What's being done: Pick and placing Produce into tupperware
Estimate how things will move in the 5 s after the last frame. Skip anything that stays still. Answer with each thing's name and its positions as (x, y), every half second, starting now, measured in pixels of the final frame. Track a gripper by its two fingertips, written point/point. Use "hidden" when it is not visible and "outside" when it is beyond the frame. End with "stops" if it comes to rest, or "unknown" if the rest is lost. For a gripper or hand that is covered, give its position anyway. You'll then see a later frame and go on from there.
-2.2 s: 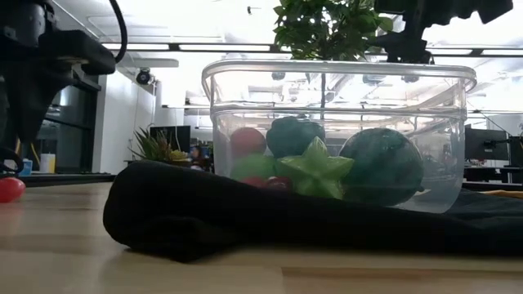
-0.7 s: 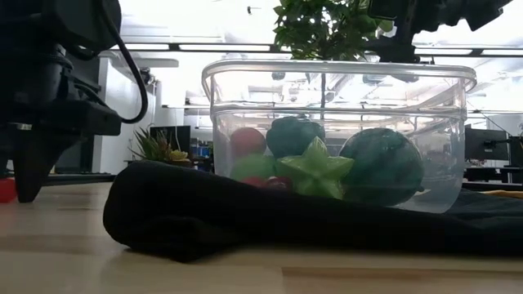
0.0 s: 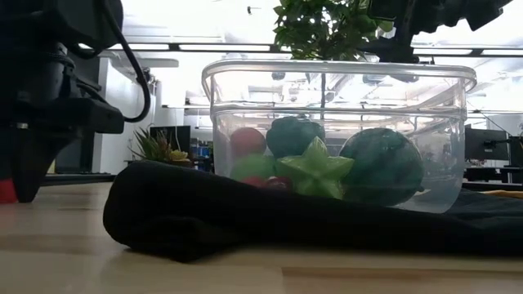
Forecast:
red cherry: (4, 190) (38, 181) (42, 189) stops
robot's left gripper: (19, 174)/(36, 176) (48, 152)/(59, 152) (52, 147)/(58, 148) (48, 147)/(67, 148) (47, 158)/(73, 159) (58, 166)/(85, 166) (56, 166)/(76, 167) (56, 166)/(75, 167) (50, 168)/(69, 169) (49, 174)/(68, 175) (51, 174)/(70, 175)

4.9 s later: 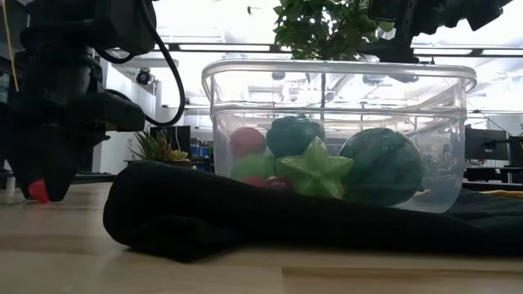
red cherry: (41, 190) (40, 190) (40, 190) (40, 190) (40, 190) (40, 190) (40, 190) (40, 190) (56, 177) (82, 155) (108, 134)
robot's left gripper: (51, 174)/(70, 175) (55, 174)/(68, 175) (55, 174)/(68, 175) (54, 174)/(69, 175) (54, 174)/(69, 175) (55, 174)/(68, 175) (55, 174)/(68, 175) (55, 174)/(68, 175) (55, 174)/(69, 175) (73, 165)/(86, 165) (110, 140)/(123, 138)

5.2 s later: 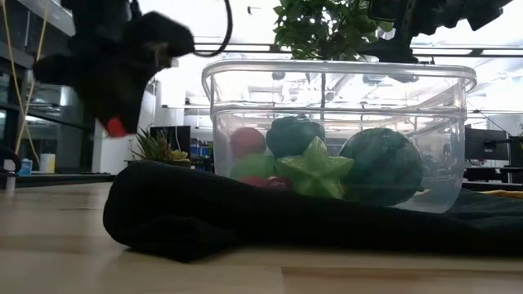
red cherry: (119, 125) (190, 56) (247, 0) hidden (304, 13) (299, 40) (298, 54) (282, 91) (242, 174) stops
robot's left gripper: (128, 120)/(139, 118) (204, 40)/(213, 32) outside outside (312, 15)/outside (307, 39)/(314, 20) (305, 49)/(312, 30) (306, 53)/(317, 22) (273, 27)/(277, 13) (186, 5)/(186, 0) outside
robot's right gripper: (365, 3)/(357, 50) (364, 3)/(357, 50) (364, 2)/(357, 49) (363, 1)/(356, 48) (361, 3)/(355, 50) (361, 2)/(355, 49) (361, 3)/(355, 50) (361, 3)/(355, 50) (359, 5)/(353, 51) (355, 6)/(350, 48) (348, 5)/(346, 47)

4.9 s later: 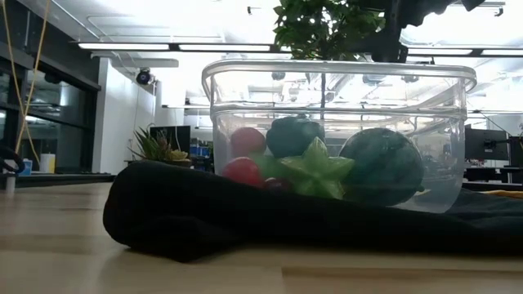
robot's right gripper: (350, 6)/(347, 48) (344, 2)/(344, 45) (343, 1)/(343, 44) (345, 0)/(343, 43) outside/(345, 43) outside/(347, 43) outside/(347, 43) outside/(347, 43) outside/(348, 42) (360, 1)/(351, 44) (365, 0)/(354, 44)

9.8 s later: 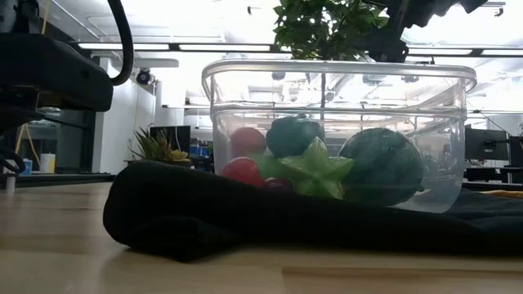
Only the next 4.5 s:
dark cherry with green stem: hidden hidden hidden hidden hidden hidden (2, 113) (74, 65) (212, 28) hidden
robot's left gripper: outside outside outside outside outside outside outside (88, 62)/(109, 57) (214, 29)/(232, 18) outside

